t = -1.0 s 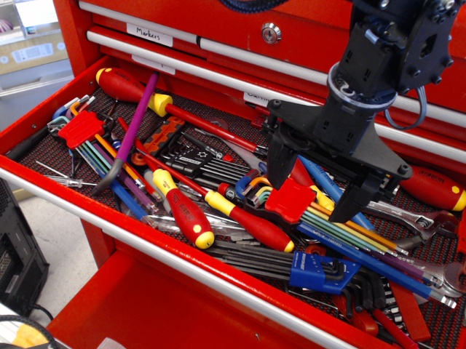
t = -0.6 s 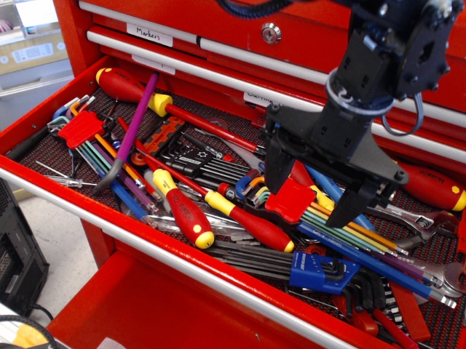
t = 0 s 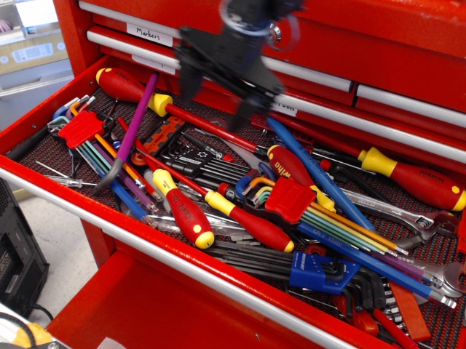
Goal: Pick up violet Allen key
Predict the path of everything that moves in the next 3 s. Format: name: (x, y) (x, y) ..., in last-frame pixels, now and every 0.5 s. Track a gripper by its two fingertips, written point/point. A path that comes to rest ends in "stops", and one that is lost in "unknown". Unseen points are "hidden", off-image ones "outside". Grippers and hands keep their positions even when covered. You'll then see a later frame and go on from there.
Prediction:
violet Allen key: (130, 136) (130, 136) (130, 136) (130, 136) (128, 132) (99, 101) (76, 89)
red and yellow screwdriver: (175, 198) (175, 198) (175, 198) (180, 202) (184, 209) stops
black robot gripper: (185, 103)/(234, 131) (145, 97)/(183, 119) (114, 111)/(150, 129) (113, 124)/(144, 140) (120, 132)/(135, 142) (94, 101)/(109, 110) (71, 90)/(85, 100)

